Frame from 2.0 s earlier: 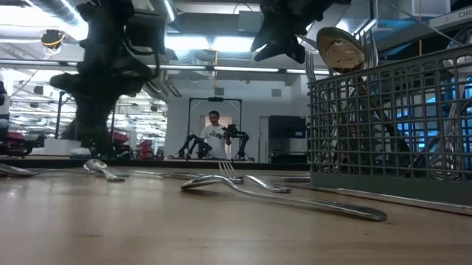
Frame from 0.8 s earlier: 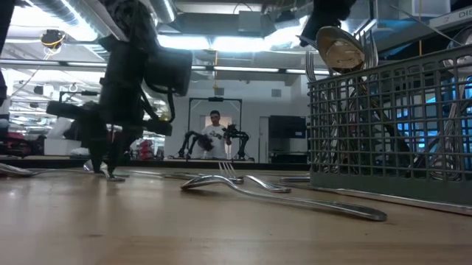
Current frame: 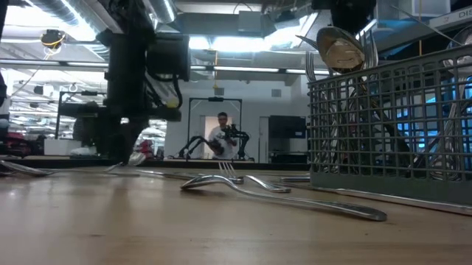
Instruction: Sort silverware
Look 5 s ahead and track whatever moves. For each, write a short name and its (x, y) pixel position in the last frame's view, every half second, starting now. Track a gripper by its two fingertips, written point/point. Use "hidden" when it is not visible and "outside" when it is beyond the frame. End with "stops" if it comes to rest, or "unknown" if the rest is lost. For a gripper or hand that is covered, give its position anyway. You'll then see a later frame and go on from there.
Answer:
small silver spoon: (122, 163) (181, 132) hidden hidden (376, 21) (387, 37) (391, 102) (391, 118) stops
robot's left gripper: (125, 164)/(126, 164) (187, 131)/(188, 131) (259, 9)/(259, 9) outside outside (369, 12)/(375, 3) outside (279, 4)/outside (233, 70)/(236, 65) (208, 101)/(211, 97) (193, 116)/(197, 114)
robot's right gripper: (326, 60)/(325, 63) (327, 61)/(325, 62) (328, 63)/(327, 64) (341, 51)/(340, 51) (349, 37)/(349, 38) (349, 37)/(349, 38) (359, 34)/(357, 39) (362, 83)/(360, 87) (335, 118)/(336, 123) (318, 155)/(320, 158) (313, 175)/(314, 175)

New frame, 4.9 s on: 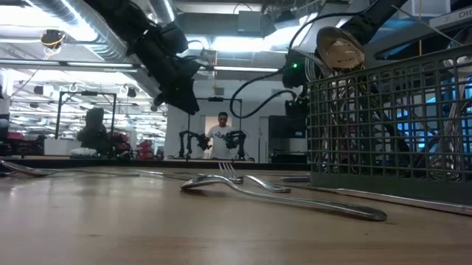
silver table knife: (299, 177) (299, 177) (299, 177) (299, 177) (298, 177) (297, 177) (291, 176) stops
robot's right gripper: (313, 171)/(315, 171) (310, 172)/(312, 172) (306, 167)/(308, 166) (303, 178)/(306, 177) (310, 187)/(311, 186) (304, 181)/(305, 181) (296, 175)/(296, 175) (296, 175)/(297, 175) (297, 174)/(297, 174) (305, 173)/(308, 176) (307, 179)/(309, 179)

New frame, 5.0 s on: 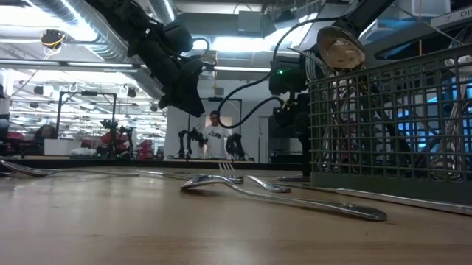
silver table knife: (288, 177) (288, 177) (285, 177) (285, 177) (285, 177) (281, 176) (276, 176) (274, 176) (274, 176) (274, 176) (265, 175)
robot's left gripper: (200, 116)/(203, 113) (200, 116)/(203, 113) (199, 116)/(203, 113) (199, 116)/(202, 114) (200, 116)/(203, 114) (201, 115)/(204, 112) (201, 115)/(204, 112) (201, 115)/(204, 112) (202, 115)/(205, 112) (214, 107)/(213, 105) (201, 115)/(201, 112)
robot's right gripper: (307, 179)/(309, 179) (307, 185)/(309, 185) (296, 172)/(298, 175) (306, 178)/(307, 177) (306, 181)/(306, 181) (295, 175)/(295, 175) (280, 170)/(280, 170) (286, 168)/(286, 168) (290, 173)/(294, 174) (295, 183)/(296, 183) (295, 184)/(295, 184)

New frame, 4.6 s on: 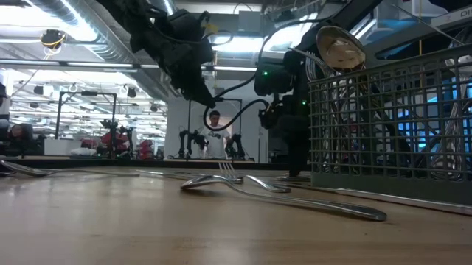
silver table knife: (274, 176) (264, 175) (253, 175) (247, 174) stops
robot's left gripper: (214, 107)/(213, 104) (197, 117)/(197, 115) (190, 136)/(190, 131) (209, 136)/(208, 133) (222, 163)/(220, 164) (230, 169)/(228, 172) (228, 177)/(227, 179) (225, 178)/(225, 177) (223, 178)/(223, 178) stops
robot's right gripper: (295, 184)/(296, 183) (295, 184)/(295, 184) (265, 171)/(265, 171) (264, 158)/(264, 158) (290, 128)/(290, 128) (291, 109)/(291, 109) (283, 97)/(283, 97) (283, 94)/(283, 94) (286, 120)/(287, 120) (310, 153)/(310, 155) (307, 174)/(307, 175)

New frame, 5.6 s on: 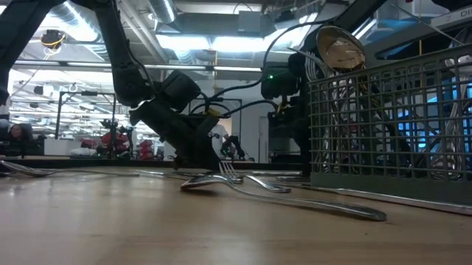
silver table knife: (247, 174) (247, 174) (247, 174) (243, 172) (239, 171) (237, 169) (239, 167) (240, 157) (232, 137) (223, 116) (218, 70)
robot's left gripper: (220, 179)/(220, 179) (220, 179)/(220, 179) (222, 177)/(222, 177) (229, 171)/(229, 170) (246, 148)/(247, 144) (243, 163)/(242, 164) (243, 164)/(242, 166) (239, 172)/(237, 175) (238, 174)/(238, 174) (238, 142)/(238, 142) (248, 49)/(248, 49)
robot's right gripper: (310, 186)/(311, 185) (310, 187)/(310, 185) (308, 187)/(308, 187) (302, 177)/(303, 178) (294, 173)/(295, 174) (287, 168)/(288, 171) (280, 162)/(282, 166) (274, 155)/(277, 160) (273, 158)/(276, 164) (280, 129)/(283, 134) (289, 43)/(292, 46)

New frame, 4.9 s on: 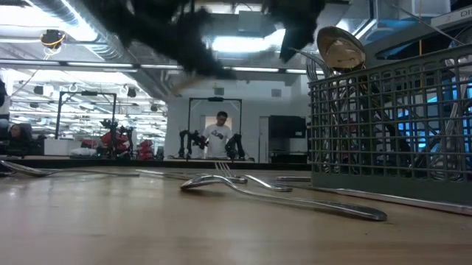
small silver spoon: (391, 118) (391, 118) (391, 118) (391, 118) (391, 118) (391, 118) (391, 118) (399, 117) stops
large silver spoon: (360, 90) (360, 90) (360, 90) (360, 92) (358, 100) (358, 105) (358, 105) (367, 102) stops
robot's left gripper: (239, 76)/(239, 76) outside outside outside outside/(464, 4) outside outside outside outside outside outside
robot's right gripper: (283, 60)/(286, 63) outside outside outside outside outside outside outside outside outside outside

